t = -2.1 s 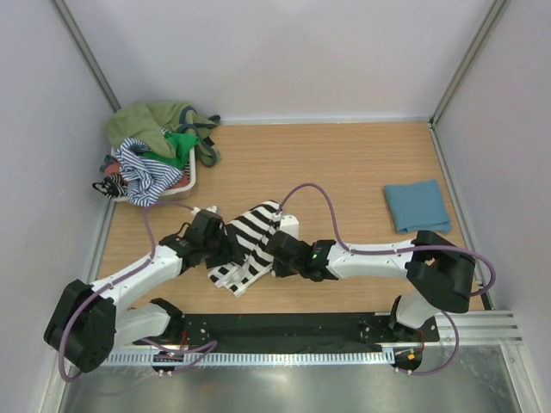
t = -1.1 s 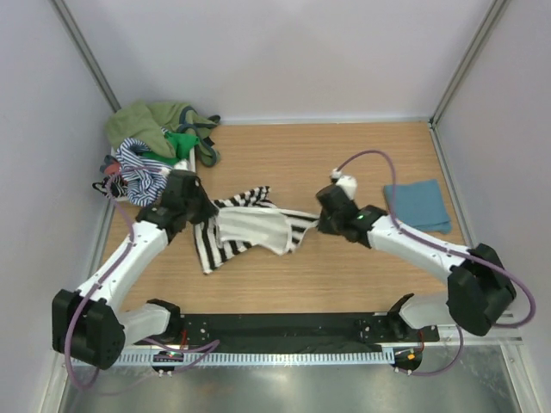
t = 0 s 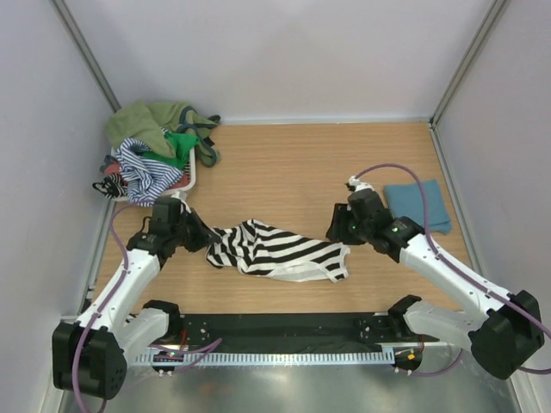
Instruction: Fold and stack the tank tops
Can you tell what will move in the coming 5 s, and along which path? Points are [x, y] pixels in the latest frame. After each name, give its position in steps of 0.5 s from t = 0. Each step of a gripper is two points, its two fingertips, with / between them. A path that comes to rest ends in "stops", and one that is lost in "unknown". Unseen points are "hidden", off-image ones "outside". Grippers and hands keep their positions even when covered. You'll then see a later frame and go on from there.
black-and-white striped tank top: [277, 253] [274, 251] [270, 250] [254, 244] [247, 244] [245, 244] [245, 250] [263, 249] [274, 247] [271, 244] [269, 240]
robot's left gripper: [218, 238]/[219, 237] [217, 230]/[218, 230] [216, 225]/[217, 225] [206, 215]/[207, 215] [208, 218]/[208, 217] [209, 220]/[209, 219] [206, 221]/[206, 220] [203, 223]/[204, 223] [211, 221]/[212, 221] [204, 210]/[220, 197] [204, 225]/[219, 212]
robot's right gripper: [326, 235]/[338, 236] [275, 267]/[290, 263] [272, 262]/[272, 262] [293, 225]/[308, 223] [245, 265]/[263, 256] [242, 264]/[242, 264] [275, 253]/[275, 253] [335, 234]/[335, 234] [346, 223]/[348, 224] [336, 205]/[350, 209] [331, 233]/[344, 237]

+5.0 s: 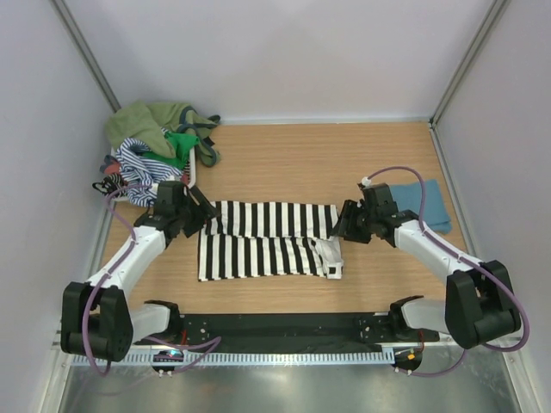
black-and-white striped tank top: [269, 240] [269, 240] [269, 240] [269, 240] [269, 231] [269, 205] [262, 177] [276, 218] [282, 236] stops
robot's left gripper: [204, 225]/[219, 212] [201, 219]/[217, 208] [201, 206]/[216, 196] [206, 207]/[217, 201] [213, 202]/[213, 202] [201, 175]/[202, 175] [184, 150]/[185, 149] [181, 184]/[181, 183] [217, 194]/[221, 191] [205, 179]/[224, 166] [225, 210]/[236, 203]
robot's right gripper: [331, 233]/[344, 237] [331, 206]/[347, 211] [328, 201]/[341, 205] [325, 202]/[332, 205] [327, 202]/[327, 202] [335, 165]/[335, 165] [345, 145]/[345, 145] [368, 175]/[368, 175] [334, 178]/[345, 183] [345, 192]/[359, 197] [349, 226]/[362, 231]

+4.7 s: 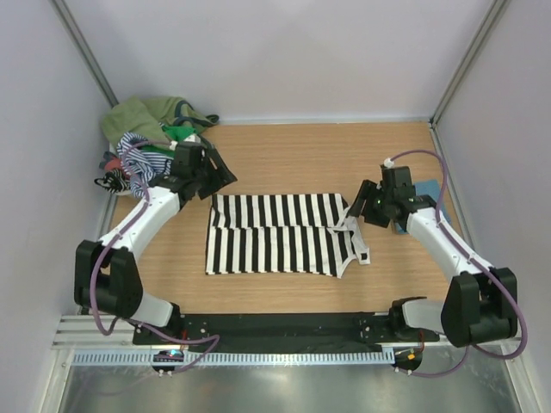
black-and-white striped tank top: [282, 234] [282, 234] [285, 230] [287, 228] [287, 229] [287, 229] [287, 229] [290, 224] stops
robot's left gripper: [219, 188]/[235, 179] [229, 213]/[236, 208] [230, 211]/[234, 208] [228, 208]/[232, 205] [225, 210]/[228, 208] [231, 210]/[235, 208] [233, 211]/[237, 209] [235, 211]/[238, 209] stops
robot's right gripper: [348, 213]/[364, 219] [348, 231]/[362, 234] [364, 233]/[365, 233] [397, 235]/[400, 239] [394, 219]/[403, 229] [347, 222]/[357, 226] [341, 228]/[347, 231] [363, 211]/[363, 211] [383, 189]/[391, 191] [366, 195]/[380, 199] [353, 193]/[369, 206]

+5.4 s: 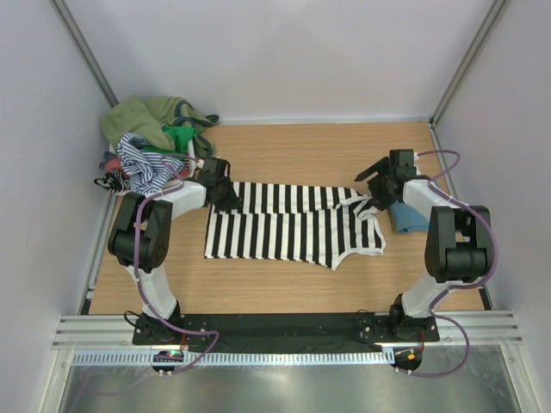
robot's right gripper: [356, 181]/[369, 201] [363, 185]/[366, 203] [361, 181]/[361, 181] [365, 189]/[367, 192] [376, 186]/[376, 186] [382, 178]/[387, 185] [356, 190]/[367, 200] [339, 196]/[353, 208] [333, 189]/[345, 200] [325, 186]/[335, 194] [325, 191]/[332, 198]

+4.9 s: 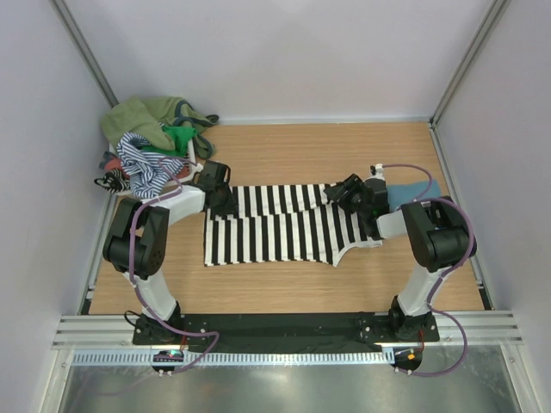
robot's left gripper: [234, 212]/[237, 211] [234, 212]/[237, 211] [234, 212]/[237, 211] [232, 212]/[235, 211] [227, 212]/[233, 210] [211, 216]/[227, 209] [199, 258]/[214, 248] [203, 266]/[214, 257] [208, 260]/[217, 253] [212, 258]/[212, 258] [210, 241]/[210, 241]
robot's right gripper: [325, 190]/[332, 196] [328, 191]/[333, 195] [334, 202]/[334, 202] [337, 195]/[338, 196] [338, 199]/[343, 203] [347, 197]/[360, 204] [338, 254]/[354, 261] [331, 266]/[344, 272] [338, 263]/[338, 263] [339, 259]/[339, 259] [332, 233]/[332, 233]

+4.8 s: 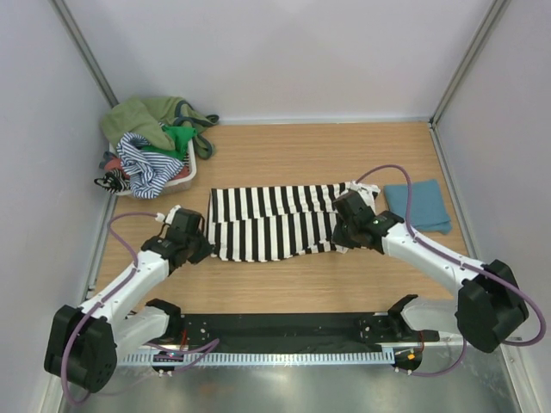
black-and-white striped tank top: [293, 221] [294, 215] [294, 211] [293, 208] [293, 207] [293, 207] [293, 206] [293, 206] [293, 206] [290, 203] [292, 208]
robot's left gripper: [211, 250]/[212, 250] [207, 230]/[207, 230] [208, 220]/[208, 220] [209, 212]/[209, 211] [210, 207]/[211, 206] [205, 208]/[217, 196] [203, 204]/[218, 192] [208, 226]/[219, 218] [210, 230]/[222, 221] [216, 219]/[217, 219] [259, 269]/[260, 269]
robot's right gripper: [334, 241]/[334, 241] [336, 222]/[336, 222] [335, 210]/[335, 210] [333, 200]/[333, 200] [332, 196]/[332, 196] [330, 195]/[339, 197] [337, 199]/[351, 203] [346, 225]/[359, 231] [350, 225]/[361, 231] [353, 215]/[353, 216] [339, 177]/[340, 177]

